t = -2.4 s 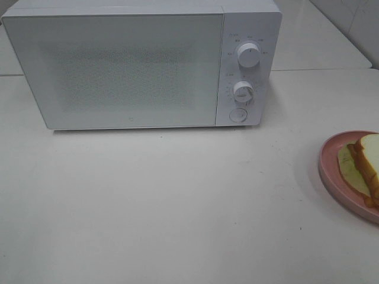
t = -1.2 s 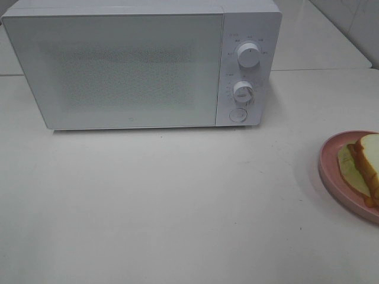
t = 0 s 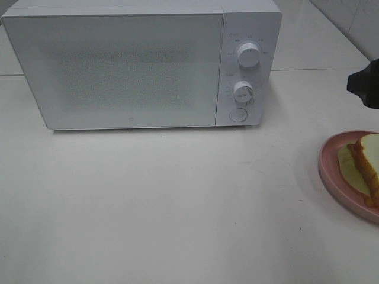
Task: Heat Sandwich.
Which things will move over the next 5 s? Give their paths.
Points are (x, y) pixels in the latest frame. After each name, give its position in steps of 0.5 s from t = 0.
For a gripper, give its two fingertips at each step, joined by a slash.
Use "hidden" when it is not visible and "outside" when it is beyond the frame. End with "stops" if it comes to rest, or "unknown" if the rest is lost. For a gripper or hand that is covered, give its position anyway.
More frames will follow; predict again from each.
black robot gripper: (348, 86)/(351, 79) (300, 99)/(303, 93) (256, 113)/(261, 109) (236, 135)/(240, 133) (247, 131)/(249, 127) (258, 126)/(257, 121) (259, 132)/(257, 126) (254, 140)/(253, 135) (250, 136)/(249, 131) (246, 124)/(246, 120) (239, 118)/(239, 114)

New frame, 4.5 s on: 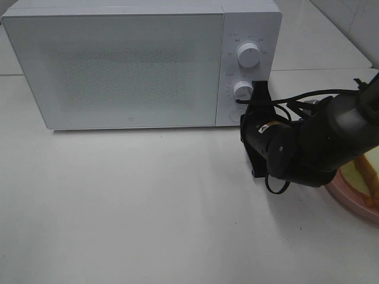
white microwave door: (123, 73) (123, 73) (123, 73) (122, 73) (121, 77) (120, 80) (89, 113) (74, 125) (66, 130) stops
black robot gripper: (246, 124)/(246, 120) (239, 118)/(239, 114) (238, 117)/(238, 113) (238, 116)/(238, 112) (238, 116)/(238, 112) (237, 116)/(237, 112) (237, 116)/(237, 112) (239, 115)/(239, 111) (241, 116)/(241, 111) (245, 120)/(244, 115) (240, 136)/(237, 132)

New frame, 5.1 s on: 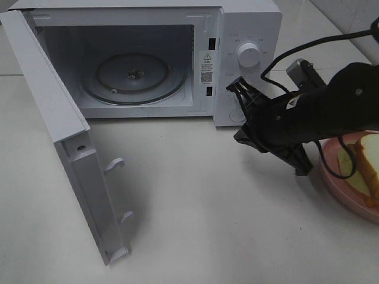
pink plate with sandwich: (374, 175) (374, 175) (374, 175) (374, 175) (374, 175) (374, 175) (374, 175) (374, 175) (376, 174) (378, 171) (378, 167)
black robot gripper: (238, 140)/(235, 136) (272, 162)/(277, 160) (298, 159)/(317, 152) (305, 162)/(336, 150) (305, 170)/(355, 154) (303, 186)/(358, 169) (299, 200)/(349, 183) (306, 200)/(340, 187) (329, 193)/(339, 186) (339, 194)/(349, 184) (348, 200)/(357, 188)

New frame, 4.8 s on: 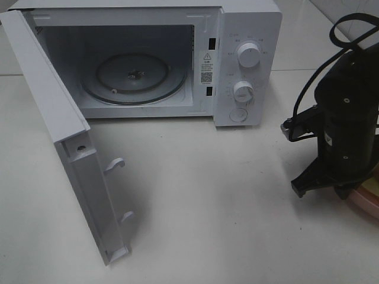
pink plate with sandwich: (378, 170) (378, 163) (373, 157) (368, 151) (343, 144) (323, 141) (297, 137) (271, 135) (246, 134) (233, 137) (221, 141)
black robot gripper: (343, 198)/(353, 186) (355, 202)/(362, 189) (356, 200)/(362, 185) (358, 198)/(362, 180) (345, 195)/(348, 175) (330, 192)/(332, 172) (313, 189)/(314, 168) (294, 185)/(297, 164) (273, 182)/(277, 160) (265, 182)/(268, 162) (258, 183)/(262, 163)

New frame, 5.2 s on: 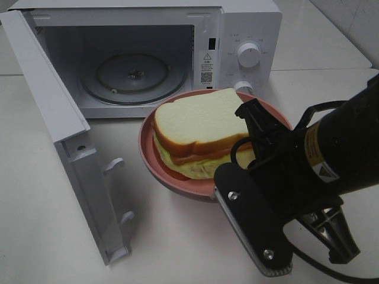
pink plate with sandwich: (216, 143) (217, 134) (216, 127) (212, 124) (187, 119) (168, 106) (155, 99) (142, 92) (135, 83) (133, 75) (138, 69)
black robot gripper: (256, 183)/(259, 164) (264, 167)/(267, 150) (265, 157)/(269, 141) (259, 154)/(263, 138) (229, 149)/(232, 134) (204, 134)/(207, 120) (187, 124)/(189, 111) (169, 114)/(172, 103) (157, 103)/(159, 93) (149, 94)/(150, 85) (148, 88)/(149, 80)

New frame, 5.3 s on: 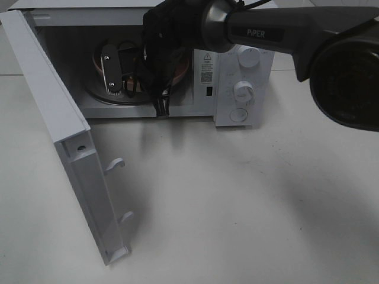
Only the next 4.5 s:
pink plate with sandwich: (141, 65) (135, 74) (134, 77) stops
black robot gripper: (147, 85)/(148, 76) (144, 95)/(145, 86) (148, 103)/(146, 80) (157, 111)/(154, 74) (172, 118)/(168, 70) (196, 127)/(193, 75) (228, 142)/(228, 84) (282, 163)/(286, 115) (361, 187)/(363, 175) outside

